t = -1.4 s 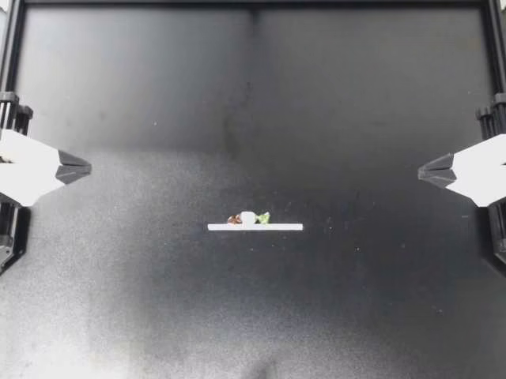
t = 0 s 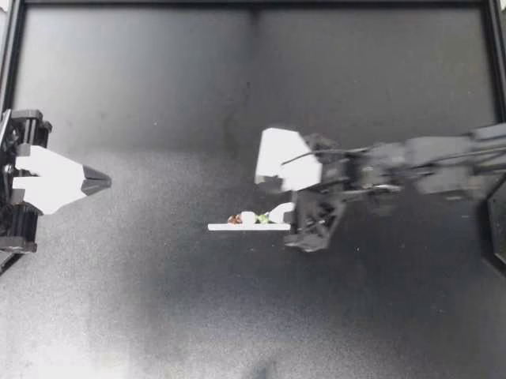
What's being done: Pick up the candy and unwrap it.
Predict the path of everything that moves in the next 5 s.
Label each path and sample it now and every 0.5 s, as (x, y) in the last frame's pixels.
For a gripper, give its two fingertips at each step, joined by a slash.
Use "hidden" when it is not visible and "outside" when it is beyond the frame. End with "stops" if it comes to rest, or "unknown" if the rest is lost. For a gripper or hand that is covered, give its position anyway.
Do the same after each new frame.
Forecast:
wrapped candy: (248, 218) (246, 218) (244, 218) (244, 217) (249, 205) (251, 194) (248, 188) (246, 184) (245, 184) (248, 185) (252, 185)
robot's left gripper: (98, 180)/(98, 182) (99, 181)/(99, 183) (99, 181)/(99, 183) (103, 183)/(103, 185) (151, 177)/(150, 208) (200, 163)/(199, 212) (214, 164)/(214, 212) (221, 170)/(221, 198) (211, 182)/(211, 183) (215, 184)/(215, 184) (220, 182)/(220, 182)
robot's right gripper: (269, 220)/(275, 182) (264, 226)/(269, 190) (263, 223)/(267, 199) (263, 216)/(263, 216) (273, 195)/(273, 195) (278, 186)/(278, 186) (273, 183)/(273, 183) (272, 178)/(272, 178) (274, 179)/(274, 179) (275, 177)/(275, 177) (281, 182)/(281, 182)

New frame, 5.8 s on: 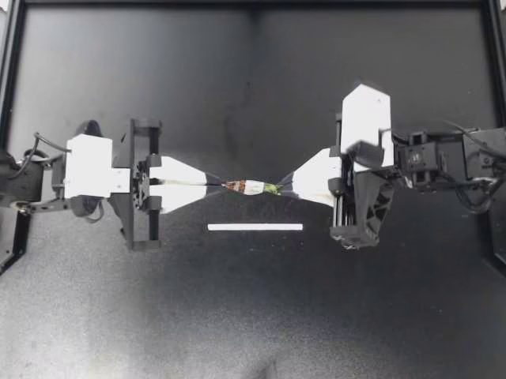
wrapped candy: (252, 187) (250, 191) (250, 195) (253, 202) (253, 208) (250, 209) (249, 209) (248, 209) (249, 205) (251, 184) (252, 184)
robot's left gripper: (214, 183)/(214, 183) (215, 183)/(215, 183) (217, 184)/(217, 184) (217, 182)/(217, 182) (218, 193)/(218, 193) (213, 193)/(213, 193) (212, 192)/(212, 192) (212, 192)/(212, 192) (209, 188)/(209, 190) (197, 170)/(195, 207) (210, 169)/(215, 208)
robot's right gripper: (286, 185)/(286, 185) (277, 190)/(277, 190) (276, 193)/(276, 187) (289, 213)/(286, 163) (284, 194)/(286, 144) (270, 176)/(272, 138) (250, 205)/(247, 167) (248, 207)/(245, 180) (247, 189)/(247, 188) (254, 170)/(254, 169) (254, 168)/(254, 166)

